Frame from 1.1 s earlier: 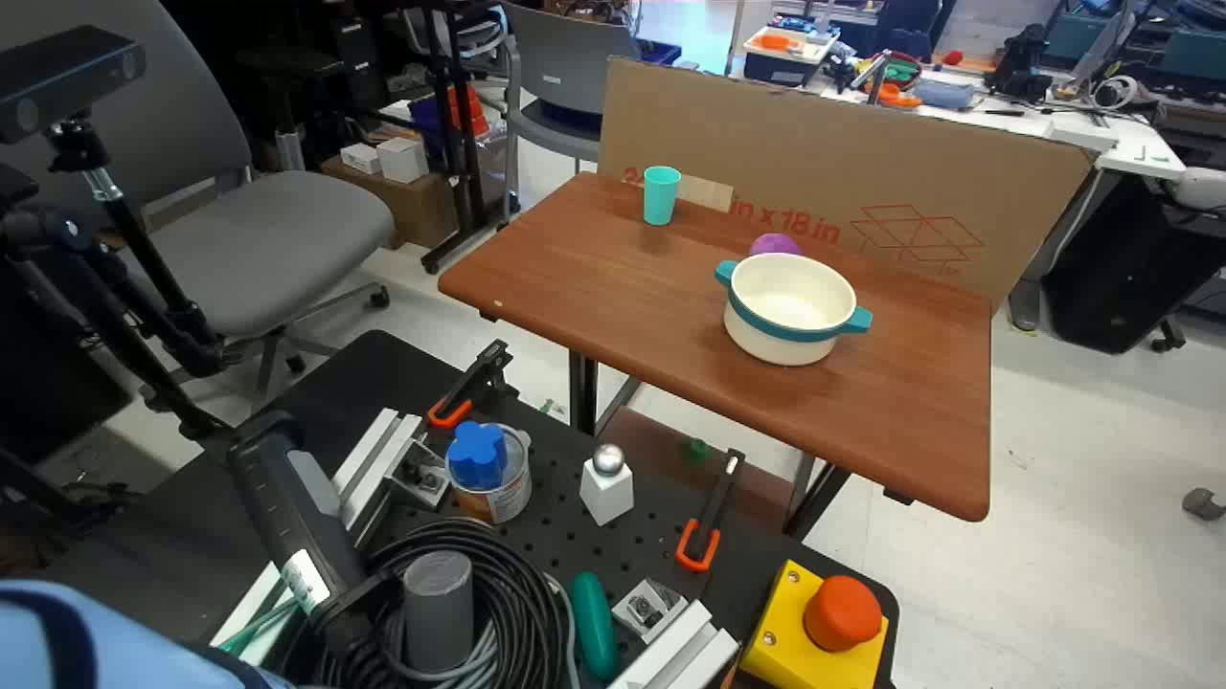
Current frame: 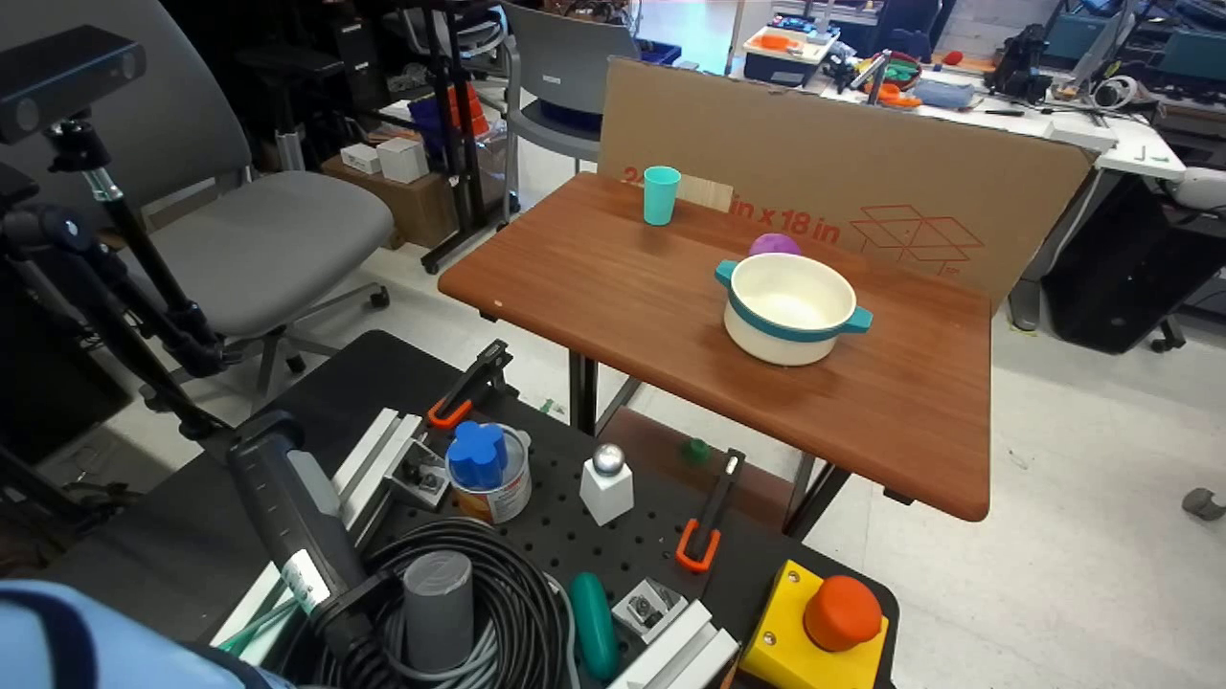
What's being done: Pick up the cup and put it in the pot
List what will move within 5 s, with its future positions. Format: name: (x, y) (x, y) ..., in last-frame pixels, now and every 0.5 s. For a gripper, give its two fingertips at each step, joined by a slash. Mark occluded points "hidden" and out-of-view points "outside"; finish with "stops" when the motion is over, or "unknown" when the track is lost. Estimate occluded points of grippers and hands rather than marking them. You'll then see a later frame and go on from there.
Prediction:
teal plastic cup: (661, 195) (661, 195) (661, 195) (661, 195) (661, 195) (660, 195) (657, 193) (657, 181) (689, 136) (723, 168) (757, 211)
gripper: outside (724, 30)/(583, 12) (696, 86)/(605, 65) (689, 105)/(618, 87) (702, 150)/(640, 133) (694, 175)/(635, 158) (678, 193)/(635, 180) (669, 182)/(644, 176) (701, 134)/(672, 126) (778, 147)/(746, 133) (812, 212)/(781, 196)

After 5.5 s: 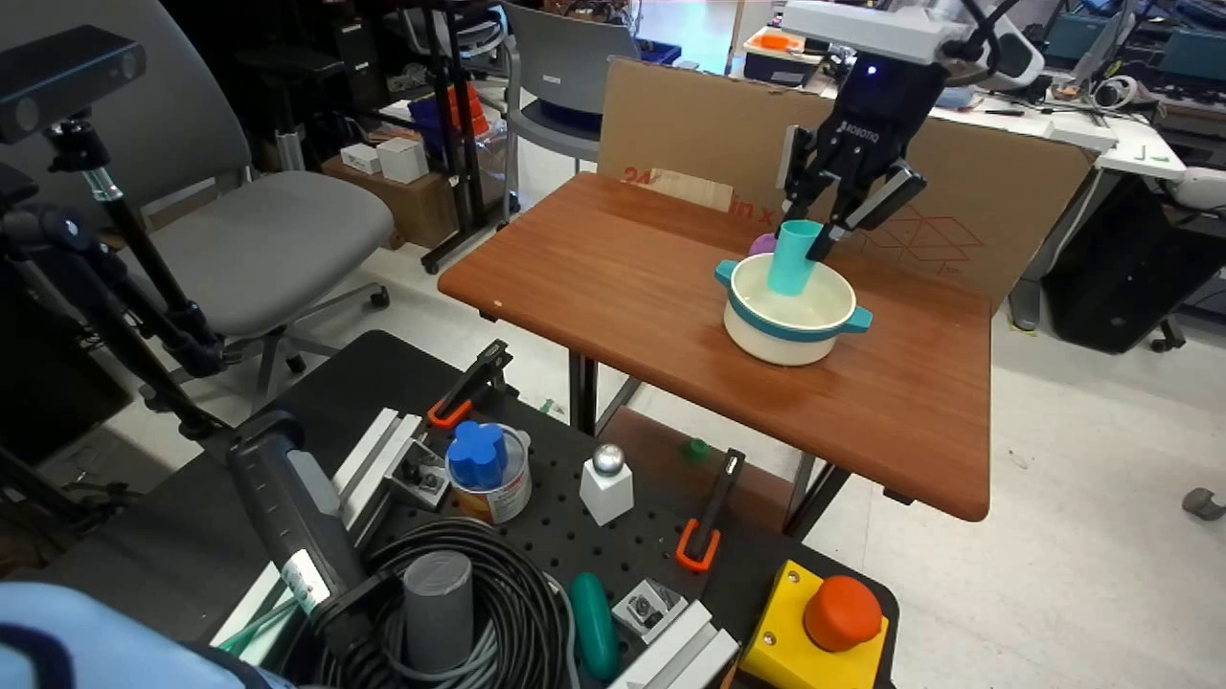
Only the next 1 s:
teal plastic cup: (793, 256) (789, 280) (782, 289)
gripper: (812, 261)/(784, 245) (806, 285)/(780, 269) (809, 290)/(764, 263)

